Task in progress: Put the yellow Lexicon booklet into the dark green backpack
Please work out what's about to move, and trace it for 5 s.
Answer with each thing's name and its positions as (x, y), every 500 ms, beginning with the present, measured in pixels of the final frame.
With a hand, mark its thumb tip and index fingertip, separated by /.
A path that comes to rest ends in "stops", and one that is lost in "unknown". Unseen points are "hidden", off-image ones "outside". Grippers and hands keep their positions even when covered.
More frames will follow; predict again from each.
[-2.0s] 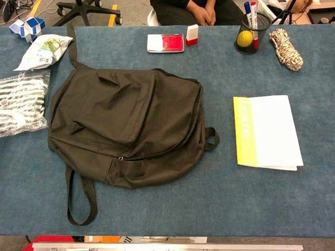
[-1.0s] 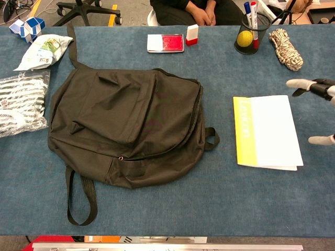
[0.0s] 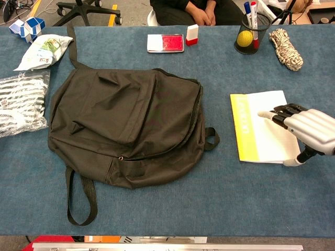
yellow and white Lexicon booklet: (265, 127) (263, 111) (263, 111) (263, 111) (260, 112) (252, 116) (252, 116) (252, 116) (252, 116) (252, 111) (251, 103)
right robot hand: (285, 163)/(259, 114) (292, 138)/(273, 90) (310, 124)/(297, 72) (307, 110)/(296, 66) (265, 107)/(253, 68) (240, 113)/(222, 75) (249, 123)/(220, 78) (262, 152)/(228, 107) (267, 153)/(238, 110) (276, 144)/(250, 100) (286, 121)/(261, 79)

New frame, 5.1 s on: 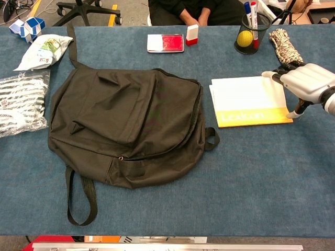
yellow and white Lexicon booklet: (250, 101) (250, 101) (250, 103) (250, 103) (250, 103) (250, 103) (249, 103) (248, 98) (246, 88) (243, 79) (245, 78)
right robot hand: (288, 116)/(263, 74) (278, 134)/(249, 95) (268, 132)/(242, 96) (264, 126)/(240, 92) (265, 126)/(240, 93) (265, 126)/(240, 94) (266, 125)/(241, 93) (264, 117)/(242, 92) (262, 101)/(243, 85) (262, 83)/(250, 78) (262, 77)/(254, 74)

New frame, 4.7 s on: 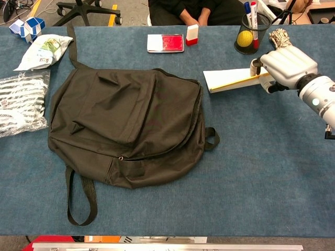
yellow and white Lexicon booklet: (243, 77) (247, 78) (260, 73) (282, 59) (302, 47) (313, 41) (313, 45) (313, 48) (315, 50) (314, 50) (310, 51)
left robot hand: outside outside outside (16, 101)/(41, 54) (65, 122)/(101, 86) (109, 133)/(154, 111) (135, 133)/(181, 123) (144, 136)/(188, 133) (151, 143)/(195, 141) (150, 137)/(189, 135) (139, 125)/(168, 121)
right robot hand: (261, 78)/(253, 75) (262, 77)/(256, 72) (276, 58)/(270, 54) (307, 34)/(301, 30) outside outside outside outside outside outside outside

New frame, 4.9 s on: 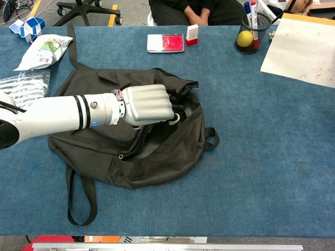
yellow and white Lexicon booklet: (311, 51) (298, 51) (292, 51) (289, 52) (271, 54) (238, 57) (203, 66) (188, 82) (182, 93) (181, 100) (185, 101)
dark green backpack: (127, 127) (127, 125) (127, 125) (127, 123) (127, 115) (126, 107) (126, 105) stops
left robot hand: (140, 127)/(171, 123) (127, 114)/(151, 108) (126, 112)/(143, 108) (129, 107)/(142, 106) (114, 90)/(128, 87) (97, 80)/(112, 76) (91, 78)/(105, 74) (87, 75)/(101, 71) stops
right robot hand: outside (324, 28)/(317, 23) (326, 28)/(319, 23) (321, 30)/(315, 24) (301, 35)/(294, 28) (268, 43)/(263, 35) (235, 57)/(232, 50) (218, 75)/(215, 69) (208, 86)/(207, 81) (205, 92)/(204, 86) (209, 91)/(209, 86)

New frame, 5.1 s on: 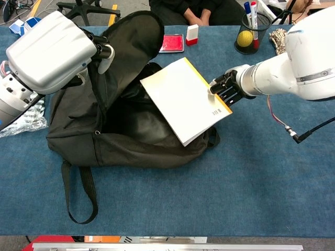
yellow and white Lexicon booklet: (186, 100) (158, 100) (140, 100) (127, 104) (132, 109) (132, 110) hidden hidden hidden hidden hidden
dark green backpack: (126, 102) (126, 102) (126, 101) (126, 100) (126, 103) (126, 111) (127, 122) (127, 126) stops
left robot hand: (86, 75)/(100, 72) (87, 74)/(101, 71) (86, 74)/(101, 72) (84, 74)/(98, 72) (85, 76)/(99, 73) (99, 81)/(137, 51) (111, 85)/(154, 45) (103, 76)/(142, 30) (34, 63)/(49, 13) outside outside
right robot hand: (210, 90)/(210, 85) (179, 91)/(180, 86) (161, 92)/(162, 86) (148, 93)/(149, 87) (153, 85)/(154, 73) (193, 61)/(188, 47) (246, 42)/(237, 26) (274, 40)/(263, 22) (306, 34)/(293, 6) outside outside

